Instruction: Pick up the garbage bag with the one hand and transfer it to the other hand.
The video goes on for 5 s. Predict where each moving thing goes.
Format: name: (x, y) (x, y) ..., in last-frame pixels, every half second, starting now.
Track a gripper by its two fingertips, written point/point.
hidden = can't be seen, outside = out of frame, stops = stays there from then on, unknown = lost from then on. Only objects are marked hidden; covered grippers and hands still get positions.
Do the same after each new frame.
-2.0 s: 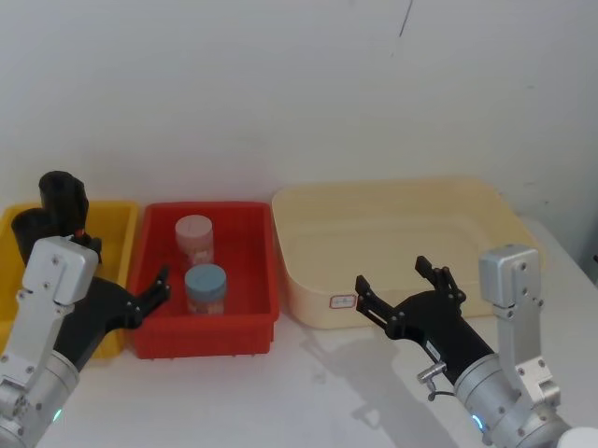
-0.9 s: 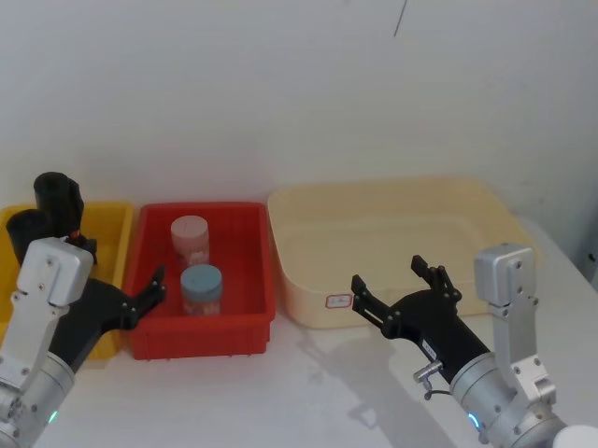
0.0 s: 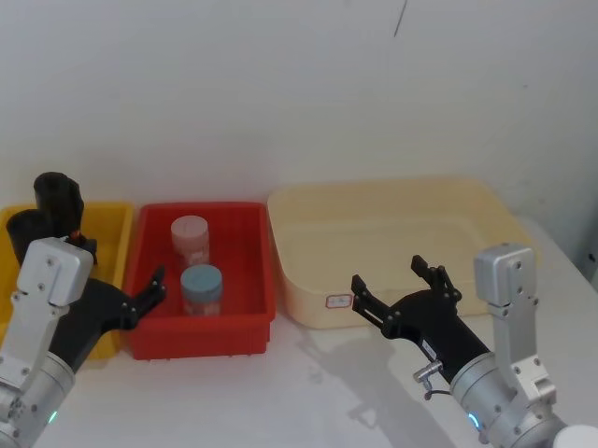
black garbage bag roll: (45, 265) (45, 265) (45, 265) (45, 265) (45, 265) (45, 265) (45, 265) (46, 265) (49, 264) (52, 262) (34, 219)
left gripper: (93, 242)/(161, 269) (93, 242)/(161, 269) (84, 249)/(154, 277) (43, 258)/(120, 284) (8, 254)/(83, 275) (0, 248)/(70, 267) (1, 239)/(69, 259) (8, 229)/(73, 248) (22, 227)/(72, 244) (36, 224)/(72, 241) (7, 190)/(53, 209)

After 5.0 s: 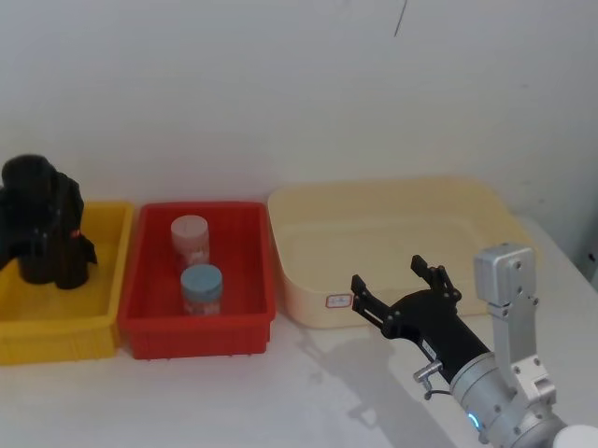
black garbage bag roll: (34, 219) (71, 175) (154, 150) (207, 149) (247, 158) (272, 166) (287, 174) (290, 178) (283, 179) (282, 179) (295, 201)
left gripper: (7, 190)/(53, 209) (41, 142)/(93, 155) (130, 111)/(172, 128) (187, 109)/(226, 127) (230, 119)/(267, 137) (259, 128)/(294, 145) (275, 136)/(309, 154) (278, 139)/(312, 158) (279, 139)/(313, 158) (273, 136)/(321, 161) (267, 135)/(318, 164)
right gripper: (356, 279)/(417, 260) (356, 279)/(417, 260) (341, 273)/(400, 250) (316, 259)/(372, 233) (300, 245)/(355, 218) (288, 235)/(342, 208) (273, 227)/(325, 199) (254, 218)/(307, 189) (256, 209)/(295, 189) (255, 208)/(294, 188) (274, 203)/(311, 188)

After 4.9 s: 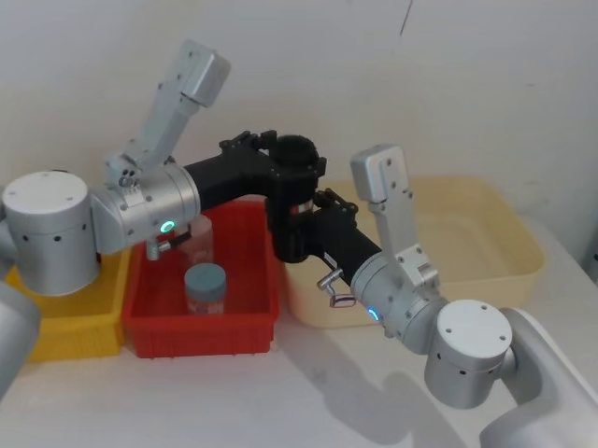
black garbage bag roll: (292, 198) (310, 213) (334, 242) (345, 247) (356, 252) stops
left gripper: (272, 135)/(322, 165) (248, 133)/(299, 160) (231, 114)/(284, 138) (200, 112)/(256, 134) (169, 111)/(228, 131) (151, 120)/(212, 139) (139, 127)/(201, 144) stops
right gripper: (270, 204)/(306, 188) (290, 200)/(331, 189) (316, 175)/(353, 170) (335, 144)/(376, 143) (355, 114)/(398, 116) (349, 112)/(404, 113) (339, 116)/(400, 115) (316, 137)/(376, 129) (286, 169)/(344, 152) (256, 200)/(312, 175) (224, 234)/(279, 202)

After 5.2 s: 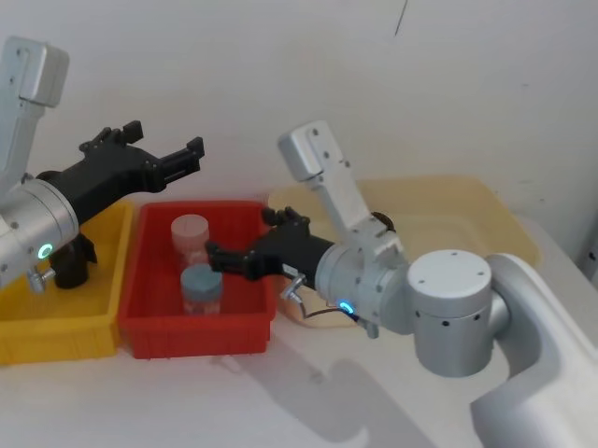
jar with blue lid: (203, 293) (203, 293) (203, 293) (203, 293) (202, 293) (199, 294) (197, 292) (195, 283) (194, 274) (205, 239) (235, 200)
right gripper: (210, 248)/(266, 215) (198, 263)/(254, 233) (194, 273)/(250, 245) (186, 284)/(242, 254) (179, 292)/(232, 263) (175, 290)/(222, 265) (173, 286)/(213, 265) (173, 273)/(213, 253) (173, 261)/(212, 242) (185, 221)/(225, 206) (217, 178)/(259, 169)

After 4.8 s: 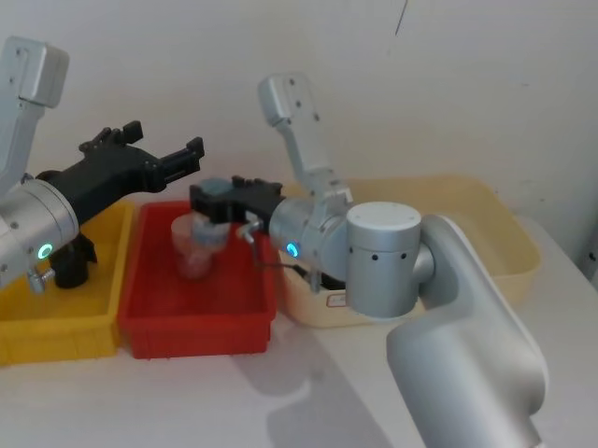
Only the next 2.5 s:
jar with blue lid: (213, 215) (267, 179) (299, 239) (302, 236) stops
right gripper: (193, 193)/(235, 181) (253, 155)/(295, 150) (290, 143)/(337, 142) (286, 143)/(341, 141) (280, 158)/(337, 151) (273, 176)/(331, 166)

